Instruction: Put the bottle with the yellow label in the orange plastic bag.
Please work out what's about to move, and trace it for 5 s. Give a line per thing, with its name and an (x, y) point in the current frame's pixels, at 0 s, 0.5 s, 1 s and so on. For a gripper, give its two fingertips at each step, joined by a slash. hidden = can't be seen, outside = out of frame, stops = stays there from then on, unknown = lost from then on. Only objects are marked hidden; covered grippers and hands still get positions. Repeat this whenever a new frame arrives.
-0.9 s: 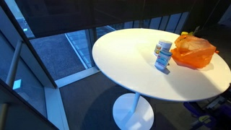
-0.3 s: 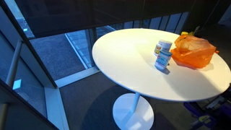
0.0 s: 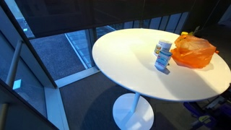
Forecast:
brown bottle with yellow label: (181, 40) (181, 40) (181, 40) (181, 40) (181, 40) (181, 40) (181, 40) (181, 40) (181, 39) (181, 37) (180, 33)
black robot gripper: outside outside (192, 13)/(209, 13) (180, 16)/(197, 16) (175, 18)/(192, 19) (177, 22)/(193, 23) (178, 25)/(195, 27) (177, 31)/(192, 33) (177, 33)/(190, 35) (179, 31)/(188, 33) (179, 26)/(186, 27)

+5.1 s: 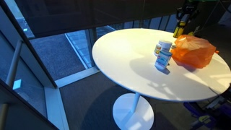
brown bottle with yellow label: (179, 30) (183, 28) (187, 26) (190, 29) (190, 34) (188, 39) (185, 42) (183, 44) stops
black robot gripper: (179, 23)/(186, 24) (183, 20)/(191, 22) (187, 18)/(195, 20) (190, 20)/(199, 22) (189, 26)/(198, 28) (186, 31)/(195, 33) (184, 35)/(192, 37) (182, 37)/(190, 39) (180, 36)/(193, 37) (180, 30)/(196, 31) (183, 15)/(199, 15)

